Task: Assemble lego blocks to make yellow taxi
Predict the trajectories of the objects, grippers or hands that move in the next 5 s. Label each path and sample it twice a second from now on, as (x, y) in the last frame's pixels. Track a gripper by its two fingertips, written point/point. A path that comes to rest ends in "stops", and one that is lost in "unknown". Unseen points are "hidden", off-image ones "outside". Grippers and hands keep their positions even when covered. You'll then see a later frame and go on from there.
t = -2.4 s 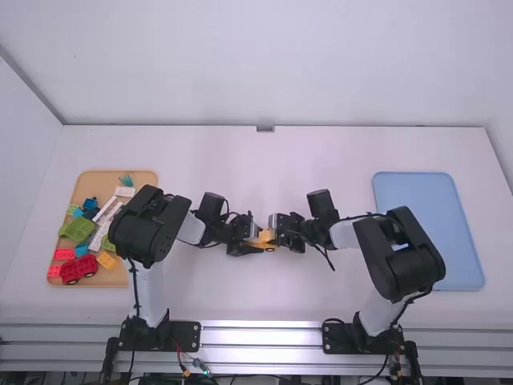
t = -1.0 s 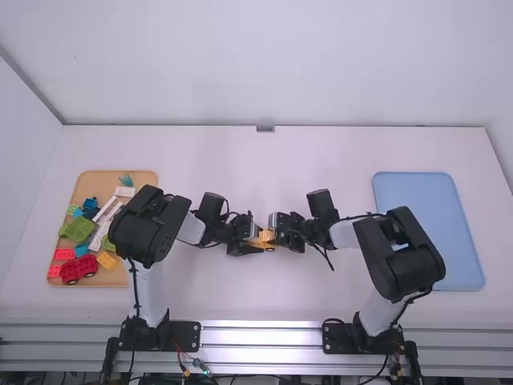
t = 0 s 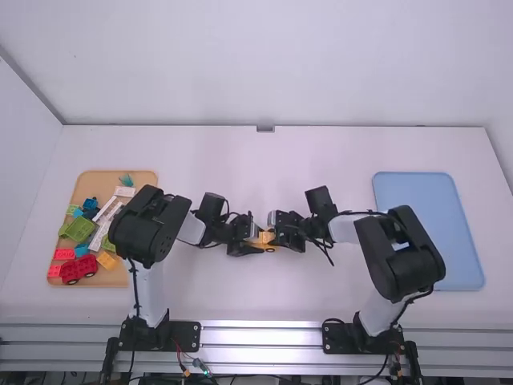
yellow lego car base: (261, 241) (261, 241) (262, 241) (262, 241) (262, 241) (262, 240) (263, 235) (264, 230) stops
small yellow lego brick: (267, 237) (267, 237) (267, 237) (267, 237) (267, 237) (267, 236) (268, 231) (269, 226) stops
robot's left gripper: (264, 233)/(263, 250) (264, 233)/(263, 250) (264, 233)/(263, 250) (264, 234)/(263, 251) (264, 233)/(263, 250) (264, 233)/(263, 250) (263, 230)/(263, 247) (264, 223)/(265, 240) (265, 216)/(264, 245) (245, 203)/(251, 231) (145, 215)/(178, 210)
robot's right gripper: (269, 242)/(269, 234) (268, 246)/(268, 228) (274, 230)/(274, 230) (270, 231)/(270, 231) (271, 234)/(271, 234) (267, 240)/(267, 240) (266, 233)/(266, 233) (287, 211)/(300, 184) (284, 213)/(305, 191) (285, 211)/(307, 190) (283, 203)/(306, 182)

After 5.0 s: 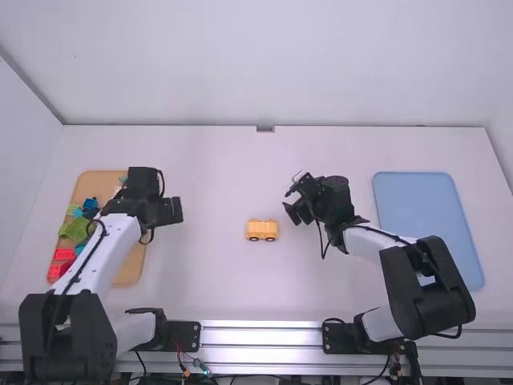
yellow lego roof brick: hidden (107, 260) (107, 260) (107, 260) (107, 260) (107, 259) (124, 250) (163, 231) (201, 212) (216, 216) (225, 226)
robot's left gripper: (145, 215)/(178, 210) (94, 261)/(119, 234) (106, 267)/(120, 252) (103, 271)/(120, 254) (99, 268)/(113, 254) (103, 266)/(114, 255) (106, 263)/(113, 255) (113, 240)/(121, 232) (187, 205)/(196, 208) (223, 219)/(225, 227) (226, 224)/(226, 233)
robot's right gripper: (283, 203)/(306, 182) (283, 200)/(306, 179) (283, 199)/(306, 178) (283, 198)/(306, 177) (283, 198)/(306, 177) (283, 198)/(306, 177) (283, 198)/(306, 177) (283, 198)/(306, 177) (280, 200)/(302, 178) (285, 203)/(307, 180) (292, 198)/(317, 176)

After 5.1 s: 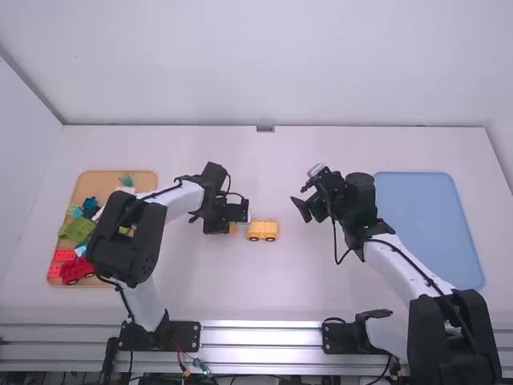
yellow lego roof brick: (227, 228) (226, 232) (224, 232) (224, 233) (224, 233) (224, 231) (225, 228) (229, 224) (243, 223) (250, 222) (253, 223)
robot's left gripper: (227, 223)/(227, 231) (232, 215)/(227, 244) (222, 207)/(225, 237) (223, 221)/(225, 243) (224, 226)/(224, 241) (224, 230)/(225, 239) (224, 223)/(225, 232) (229, 220)/(230, 229) (242, 218)/(242, 228) (251, 220)/(251, 229) (252, 218)/(253, 228)
robot's right gripper: (292, 198)/(316, 176) (292, 198)/(316, 176) (292, 199)/(316, 178) (292, 199)/(316, 178) (290, 199)/(314, 177) (290, 199)/(314, 177) (290, 199)/(314, 178) (290, 209)/(311, 184) (275, 239)/(279, 209) (263, 243)/(264, 213) (262, 239)/(265, 214)

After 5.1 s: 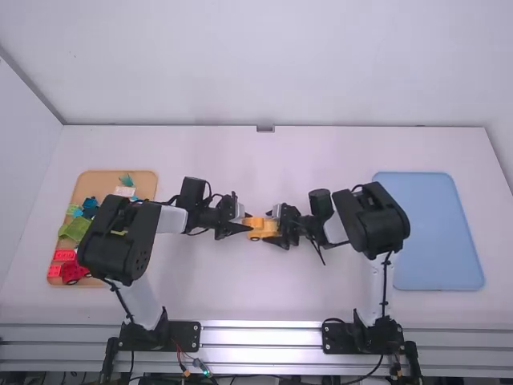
yellow lego roof brick: (253, 223) (256, 222) (256, 222) (256, 223) (256, 223) (256, 223) (258, 224) (261, 226) (263, 227) stops
robot's left gripper: (252, 219)/(253, 228) (256, 218)/(256, 227) (257, 218)/(257, 227) (256, 218)/(257, 227) (256, 219)/(257, 227) (257, 218)/(258, 227) (257, 219)/(257, 227) (261, 222)/(261, 231) (262, 223)/(262, 232) (267, 222)/(267, 231) (266, 222)/(266, 231)

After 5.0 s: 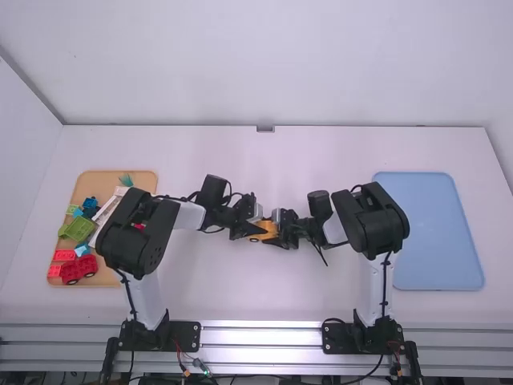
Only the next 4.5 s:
robot's left gripper: (266, 222)/(266, 231) (261, 218)/(261, 227) (260, 223)/(261, 231) (262, 224)/(262, 232) (262, 225)/(262, 234) (262, 227)/(262, 236) (263, 226)/(263, 235) (263, 225)/(264, 235) (260, 225)/(261, 237) (250, 200)/(256, 231)

